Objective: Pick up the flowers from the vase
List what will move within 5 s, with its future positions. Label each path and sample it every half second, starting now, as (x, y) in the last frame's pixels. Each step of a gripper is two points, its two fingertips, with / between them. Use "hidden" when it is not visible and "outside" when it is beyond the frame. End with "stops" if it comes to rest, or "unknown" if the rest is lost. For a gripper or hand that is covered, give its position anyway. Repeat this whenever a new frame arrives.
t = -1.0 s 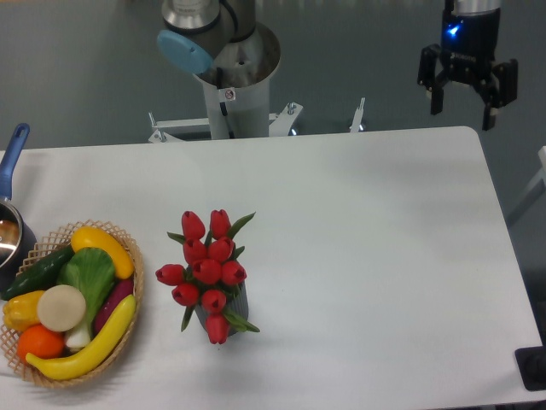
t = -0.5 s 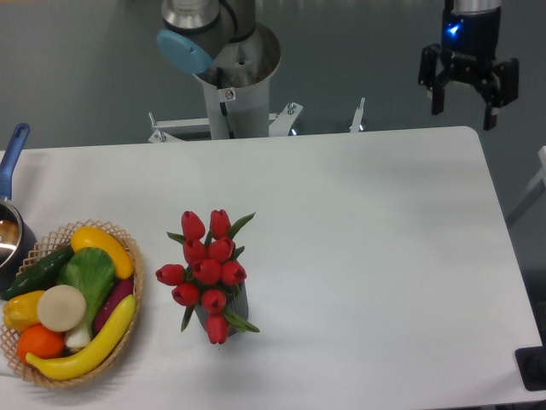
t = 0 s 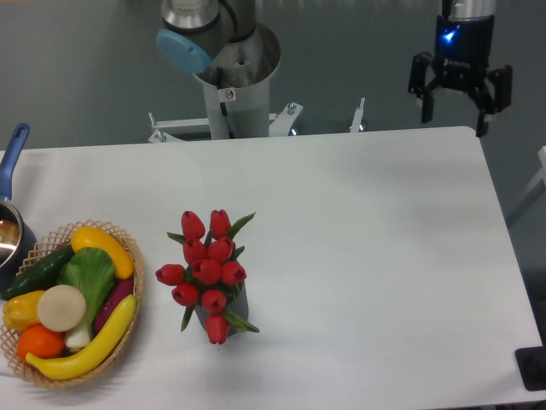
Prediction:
gripper: (477, 134)/(426, 122) (446, 157)/(396, 142) (384, 199)/(336, 176) (328, 235)/(286, 204) (288, 252)/(249, 215) (259, 265)/(223, 226) (244, 287)/(211, 246) (237, 296)/(205, 254) (222, 301)/(197, 265) (213, 293)/(199, 274) (215, 291)/(202, 275)

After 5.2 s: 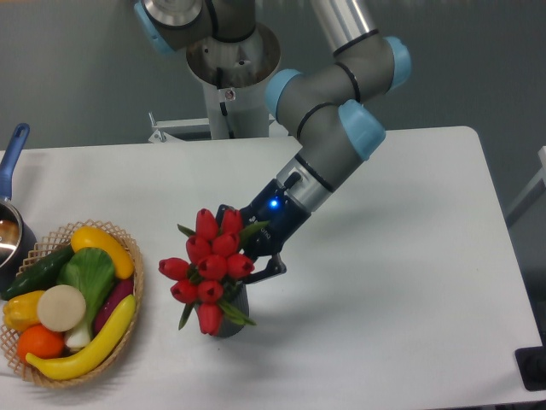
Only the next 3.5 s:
red tulip bouquet: (212, 269) (212, 245) (210, 217) (258, 196) (364, 190) (408, 192) (431, 194) (449, 196)
gripper: (217, 289)/(204, 273) (217, 269)/(201, 252) (208, 249)/(189, 231) (242, 235)/(218, 217) (361, 230)/(334, 216) (418, 235)/(391, 224) (430, 231)/(403, 221) (436, 231)/(409, 221)

